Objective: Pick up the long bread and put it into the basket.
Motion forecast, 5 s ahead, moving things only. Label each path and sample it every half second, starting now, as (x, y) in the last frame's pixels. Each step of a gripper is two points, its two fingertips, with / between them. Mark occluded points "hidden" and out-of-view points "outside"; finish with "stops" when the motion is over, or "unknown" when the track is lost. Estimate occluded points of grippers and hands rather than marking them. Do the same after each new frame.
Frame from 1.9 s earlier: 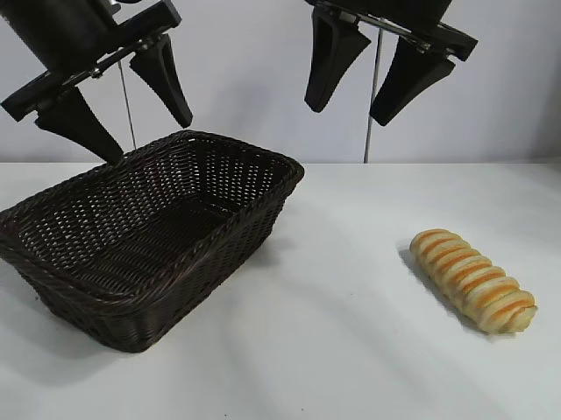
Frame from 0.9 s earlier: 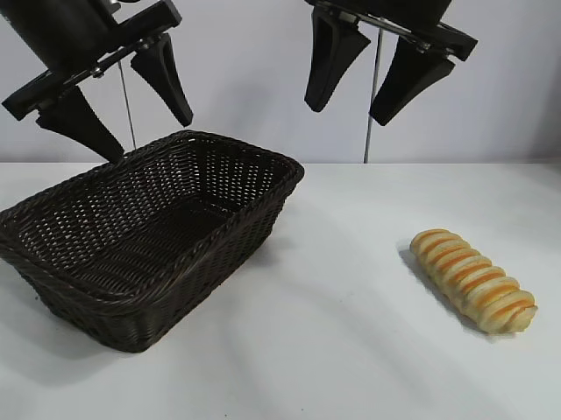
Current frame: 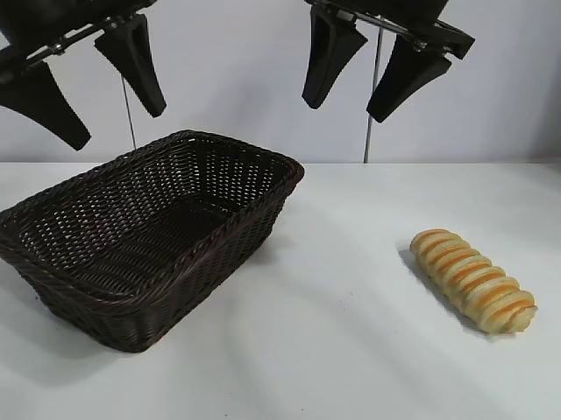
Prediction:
dark wicker basket: (147, 238) (147, 238) (147, 238) (147, 238) (147, 238) (147, 238) (147, 238) (147, 238) (150, 237) (180, 225) (199, 208)
left gripper: (82, 147)/(158, 115) (29, 163)/(116, 129) (28, 209)/(116, 162) (13, 244)/(89, 193) (0, 268)/(69, 217) (0, 279)/(78, 222) (4, 294)/(83, 231) (17, 304)/(83, 248) (39, 296)/(67, 265) (51, 258)/(73, 240) (57, 226)/(76, 218)

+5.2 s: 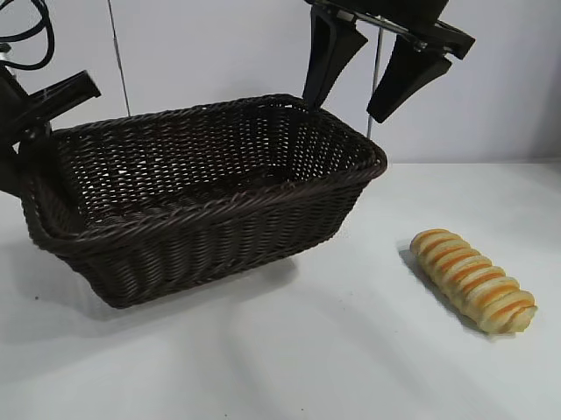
dark wicker basket: (202, 198) (221, 220) (233, 238) (227, 244) (220, 251) stops
left gripper: (56, 213)/(77, 208) (85, 219)/(106, 214) (104, 224)/(129, 219) (90, 223)/(134, 218) (77, 222)/(139, 218) (83, 197)/(144, 182) (89, 172)/(148, 147) (94, 154)/(152, 121) (94, 160)/(152, 128) stops
right gripper: (312, 108)/(377, 121) (312, 108)/(377, 121) (312, 108)/(377, 121) (312, 107)/(376, 121) (311, 107)/(376, 121) (312, 107)/(377, 121) (312, 108)/(377, 121) (315, 109)/(380, 122) (357, 111)/(422, 121) (424, 130)/(489, 133) (451, 188)/(517, 184)

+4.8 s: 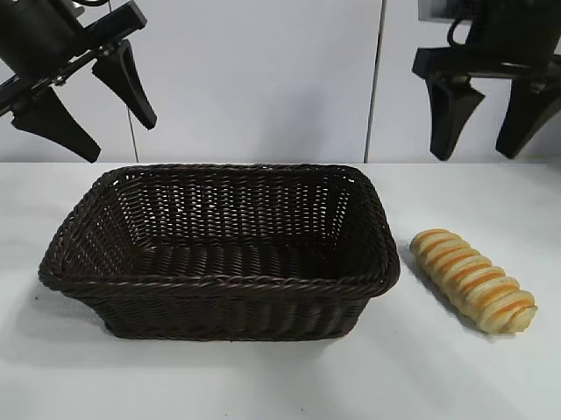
long striped bread: (472, 281) (472, 281) (472, 281) (472, 281) (480, 282) (476, 203) (425, 116) (329, 136) (264, 193) (261, 217) (261, 256)
right gripper: (441, 159)/(507, 157) (457, 208)/(522, 201) (461, 226)/(524, 214) (450, 281)/(507, 268) (472, 279)/(495, 271) (469, 197)/(491, 192) (420, 110)/(442, 107) (324, 131)/(345, 129) (258, 189)/(283, 185) (247, 195)/(286, 189) (247, 161)/(300, 161)

